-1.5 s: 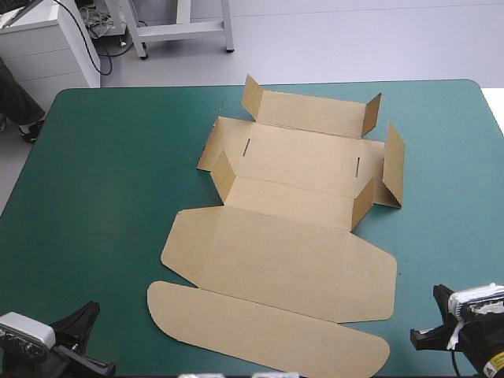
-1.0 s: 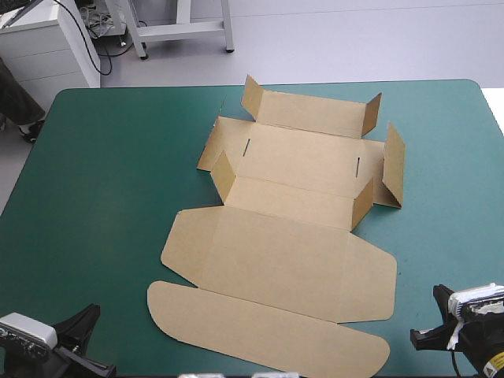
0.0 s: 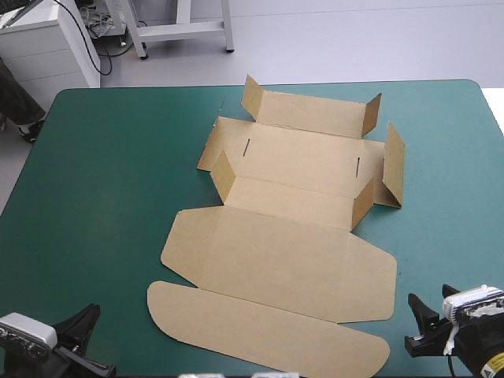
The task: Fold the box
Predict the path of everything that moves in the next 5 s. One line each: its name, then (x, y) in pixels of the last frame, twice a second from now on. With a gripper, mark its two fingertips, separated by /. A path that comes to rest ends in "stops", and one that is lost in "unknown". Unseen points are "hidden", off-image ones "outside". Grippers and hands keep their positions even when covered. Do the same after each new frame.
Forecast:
brown cardboard box: (288, 231) (288, 231) (288, 231) (288, 231) (292, 234) (301, 233) (307, 219) (276, 239) (250, 257) (253, 264) (252, 264)
right gripper: (410, 295)/(445, 286) (390, 260)/(421, 254) (370, 225)/(397, 222) (357, 204)/(379, 202) (361, 208)/(372, 207) (362, 196)/(367, 195) (352, 158)/(356, 155) (308, 169)/(311, 165) (269, 182)/(271, 177) (268, 186)/(271, 179) (282, 170)/(291, 155)

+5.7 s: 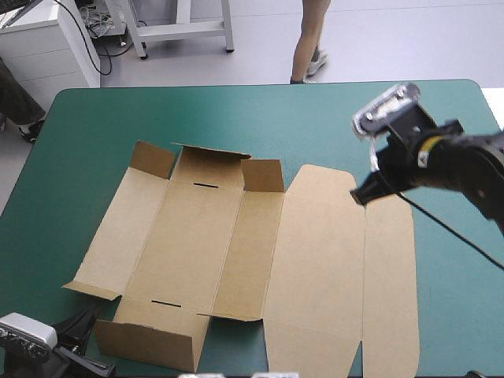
left gripper: (92, 305)/(98, 307) (92, 305)/(98, 307) (93, 305)/(99, 308) (90, 305)/(108, 311) (80, 292)/(119, 304) (76, 252)/(115, 264) (101, 214)/(125, 224) (100, 228)/(118, 237) (103, 237)/(118, 242) (117, 235)/(138, 235) (128, 243)/(142, 245)
right gripper: (370, 173)/(406, 154) (410, 255)/(435, 246) (408, 298)/(414, 294) (404, 303)/(409, 299) stops

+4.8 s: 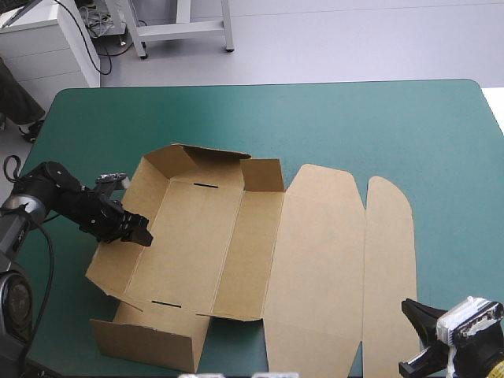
brown cardboard box: (257, 265) (264, 259) (274, 250) (277, 254) (276, 259) (275, 264) (268, 265) stops
left gripper: (126, 240)/(150, 242) (137, 228)/(142, 231) (172, 181)/(176, 184) (224, 153)/(226, 158) (242, 153)/(242, 158) (240, 163)/(241, 167) (240, 166)/(240, 171) stops
right gripper: (402, 303)/(408, 299) (402, 303)/(408, 299) (402, 303)/(408, 299) (402, 303)/(408, 299) (403, 301)/(408, 297) (404, 298)/(409, 294) (406, 299)/(422, 291) (409, 264)/(435, 256) (409, 213)/(442, 206) (386, 145)/(413, 141) (359, 143)/(374, 144)

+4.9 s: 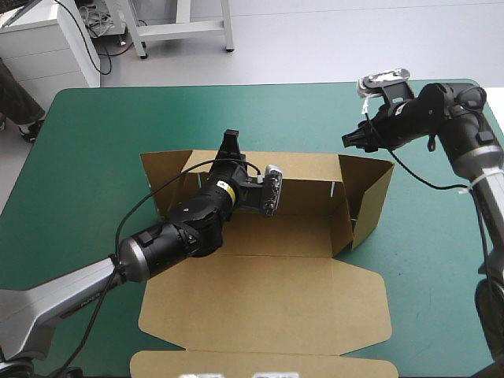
brown cardboard box: (265, 265) (261, 267) (258, 269) (258, 269) (258, 269) (258, 269) (257, 269) (257, 269) (256, 269) (259, 262) (285, 253)
left gripper: (238, 167)/(238, 172) (238, 167)/(238, 172) (238, 167)/(238, 172) (238, 167)/(238, 172) (238, 167)/(238, 172) (238, 167)/(238, 172) (238, 167)/(238, 172) (238, 167)/(238, 174) (254, 172)/(249, 194) (238, 165)/(237, 204) (170, 124)/(193, 160)
right gripper: (361, 139)/(376, 139) (351, 165)/(362, 167) (342, 189)/(350, 193) (334, 206)/(342, 209) (324, 211)/(337, 209) (320, 207)/(335, 202) (321, 206)/(334, 202) (321, 205)/(332, 202) (311, 198)/(319, 196) (318, 189)/(325, 187) (341, 177)/(347, 175)

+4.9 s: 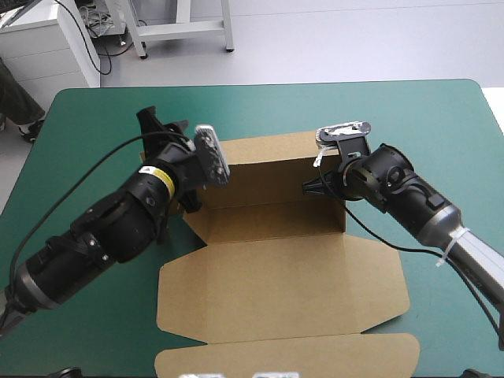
brown cardboard box: (280, 255) (303, 243) (305, 229) (304, 246) (302, 260) (302, 260) (302, 260) (302, 260) (304, 259) (323, 241) (330, 225)
left gripper: (184, 123)/(204, 166) (125, 129)/(156, 143) (126, 180)/(156, 199) (117, 229)/(134, 239) (108, 269)/(114, 272) (98, 268)/(103, 270) (93, 267)/(98, 269) (93, 267)/(98, 269) (93, 266)/(98, 269) (93, 266)/(98, 269) (90, 256)/(96, 258)
right gripper: (333, 182)/(339, 180) (366, 158)/(372, 157) (346, 142)/(351, 141) (341, 158)/(349, 157) (339, 169)/(349, 166) (343, 155)/(362, 150) (341, 154)/(362, 149) (335, 169)/(349, 166) (337, 175)/(344, 173) (366, 148)/(372, 146) (389, 132)/(395, 131)

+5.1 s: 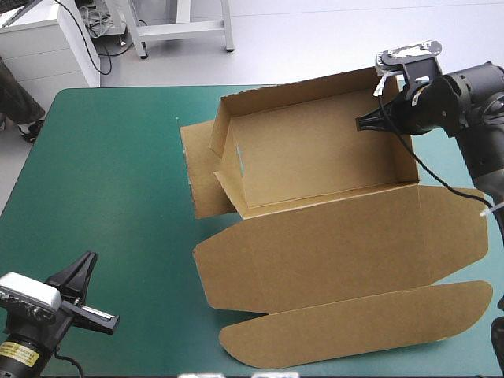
brown cardboard box: (331, 221) (330, 221) (330, 222) (330, 222) (330, 222) (329, 222) (329, 222) (329, 223) (329, 234) (322, 241) (314, 248)
left gripper: (89, 252)/(95, 254) (83, 262)/(112, 274) (101, 223)/(122, 233) (119, 184)/(132, 191) (144, 167)/(152, 173) (174, 170)/(179, 176) (203, 172)/(205, 177) (208, 158)/(209, 164) (208, 142)/(210, 149) (213, 148)/(214, 156) (217, 153)/(219, 163)
right gripper: (394, 130)/(400, 128) (394, 130)/(400, 128) (393, 131)/(400, 129) (393, 131)/(399, 130) (393, 132)/(399, 130) (392, 132)/(398, 130) (391, 132)/(398, 130) (390, 132)/(397, 130) (379, 136)/(385, 134) (364, 140)/(370, 139) (349, 145)/(355, 143)

